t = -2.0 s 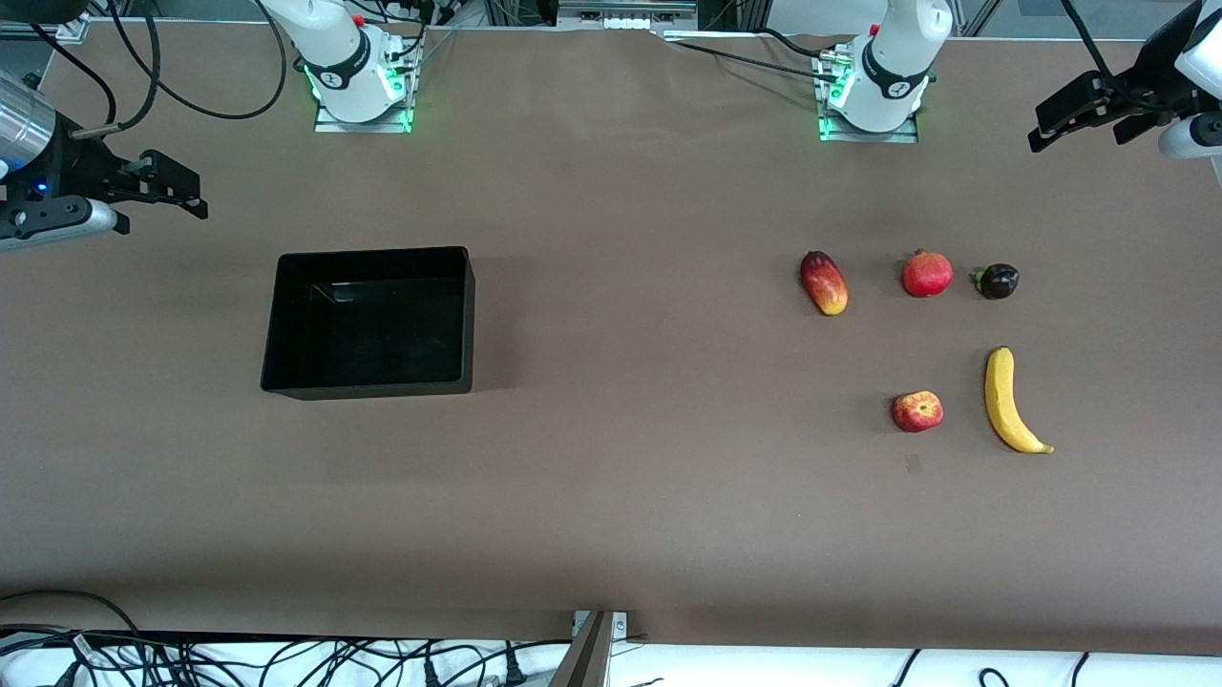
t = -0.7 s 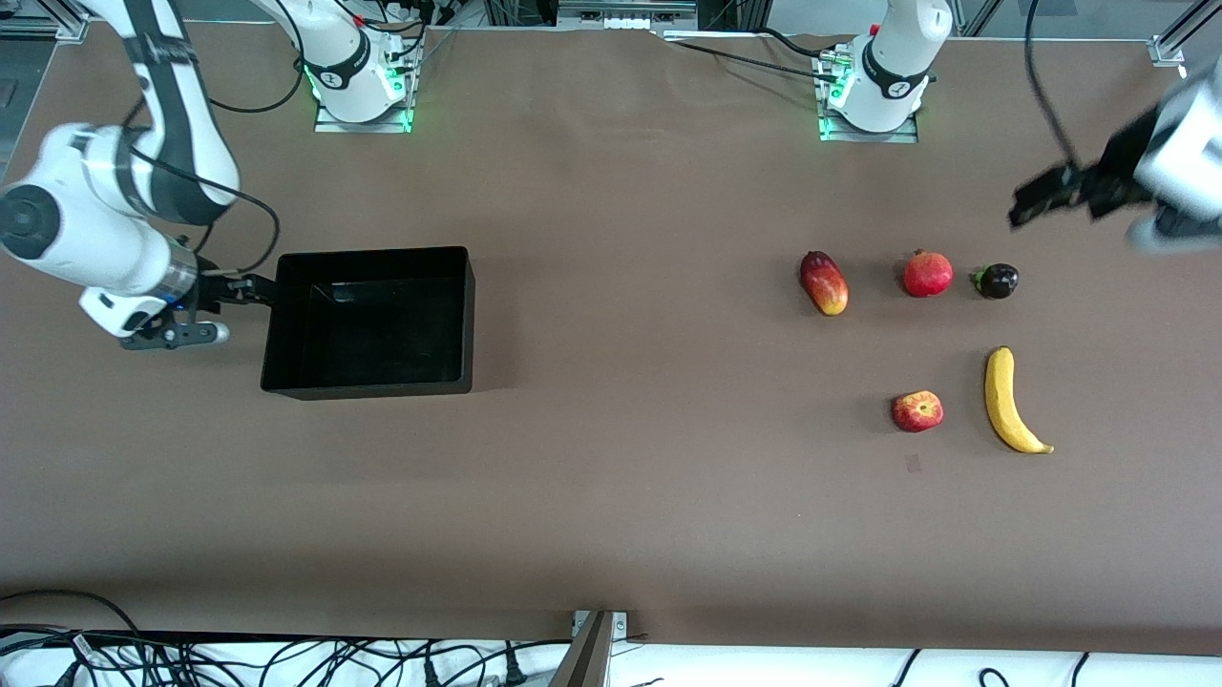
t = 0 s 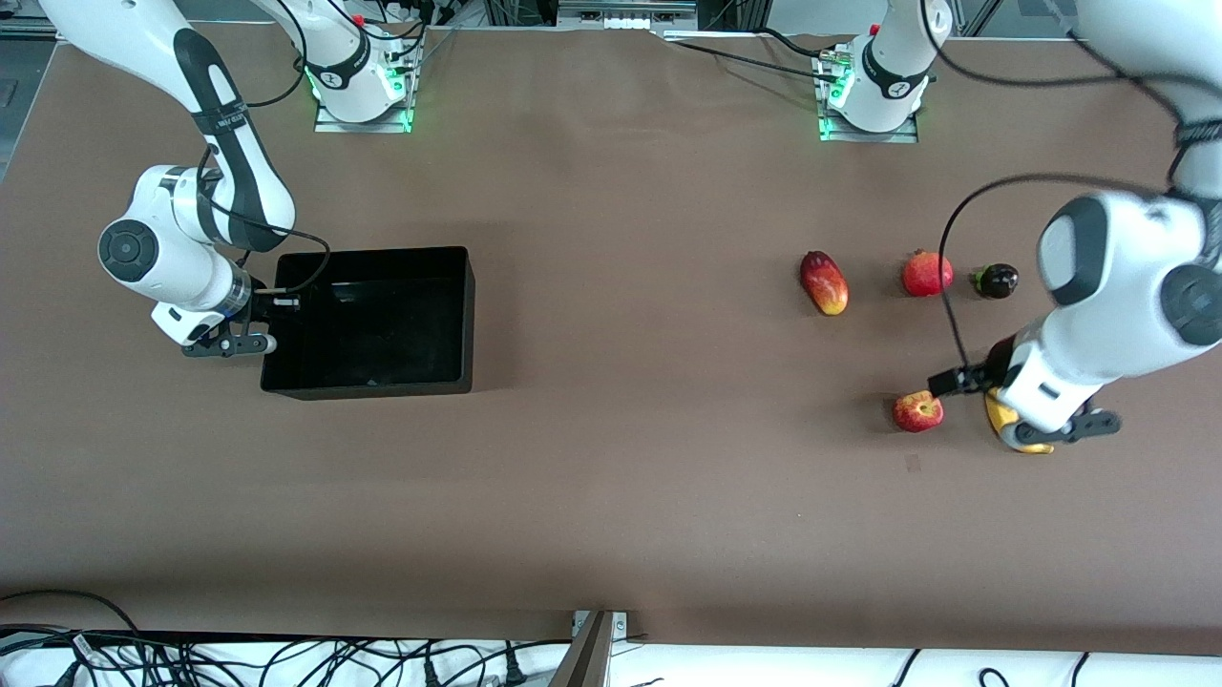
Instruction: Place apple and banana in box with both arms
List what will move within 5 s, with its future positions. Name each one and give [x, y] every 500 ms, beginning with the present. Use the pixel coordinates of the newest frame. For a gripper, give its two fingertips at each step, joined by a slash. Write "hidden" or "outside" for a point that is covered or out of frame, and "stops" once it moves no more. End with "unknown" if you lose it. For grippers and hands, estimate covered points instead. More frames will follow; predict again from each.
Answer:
black box: [369, 322] [365, 324] [445, 328] [585, 326] [636, 336] [685, 345] [703, 346] stops
red-yellow apple: [918, 410] [918, 410] [918, 410] [918, 410] [917, 408] [915, 405] [888, 359] hidden hidden hidden hidden
robot's left gripper: [932, 396]/[989, 387] [912, 430]/[965, 423] [898, 420]/[948, 413] [892, 419]/[941, 413] [887, 423]/[931, 417] [891, 422]/[924, 417] [875, 365]/[912, 357] [806, 333]/[845, 328] [715, 316]/[752, 312] [660, 310]/[693, 308] [649, 318]/[681, 316]
robot's right gripper: [272, 320]/[298, 318] [283, 321]/[285, 321] [347, 335]/[349, 335] [478, 331]/[480, 330] [568, 328]/[570, 328] [600, 334]/[601, 334] [610, 331]/[613, 331] [554, 351]/[593, 355] [370, 346]/[431, 353] [239, 283]/[302, 284] [165, 244]/[231, 242]

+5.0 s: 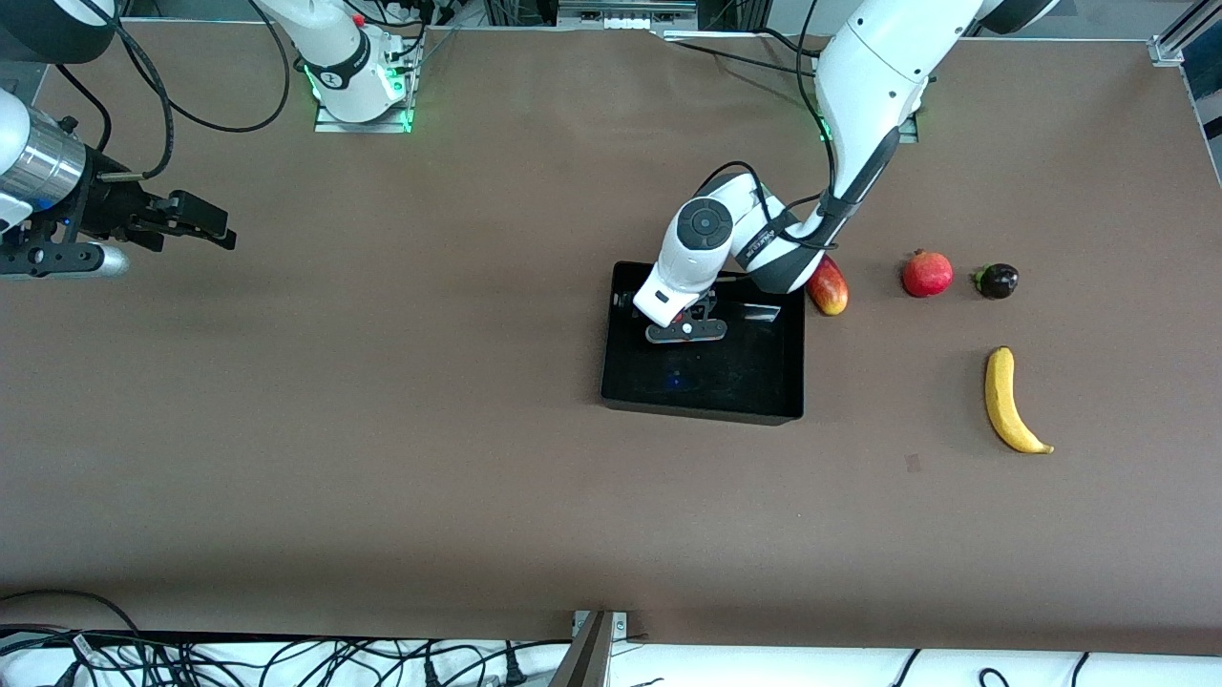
yellow banana: [1008, 403] [1008, 403] [1008, 403] [1008, 403] [1008, 403] [979, 390] [920, 364] [860, 338] [795, 319] [752, 331] [740, 345]
robot's left gripper: [649, 318]/[681, 316] [649, 318]/[692, 310] [710, 318]/[762, 305] [899, 363]/[955, 362] [978, 386]/[1033, 394] [978, 394]/[1022, 402] [972, 382]/[991, 387] [875, 344]/[895, 346] [764, 302]/[785, 304] [727, 319]/[745, 322] [717, 338]/[735, 340]
robot's right gripper: [164, 244]/[230, 242] [158, 245]/[226, 244] [141, 246]/[212, 245] stops

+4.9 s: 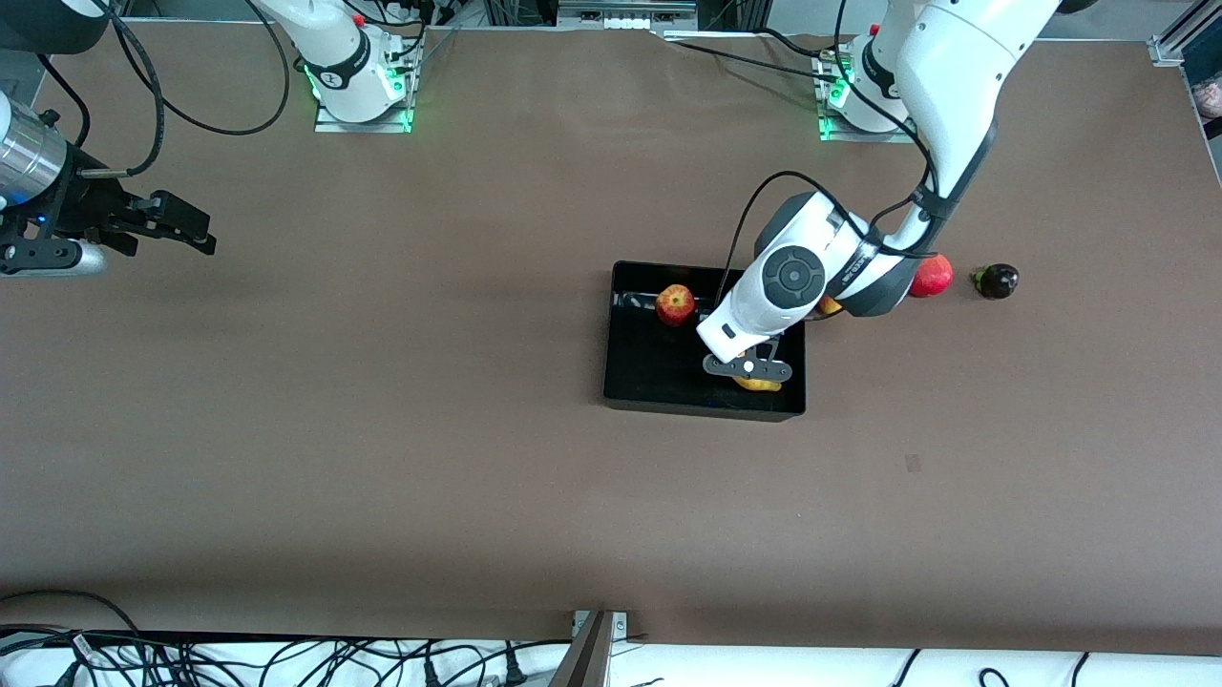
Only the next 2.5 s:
robot's left gripper: [718, 333]/[736, 335] [708, 344]/[725, 346] [706, 346]/[739, 344] [746, 326]/[801, 311] [889, 282]/[947, 251] [1079, 177]/[1155, 164]

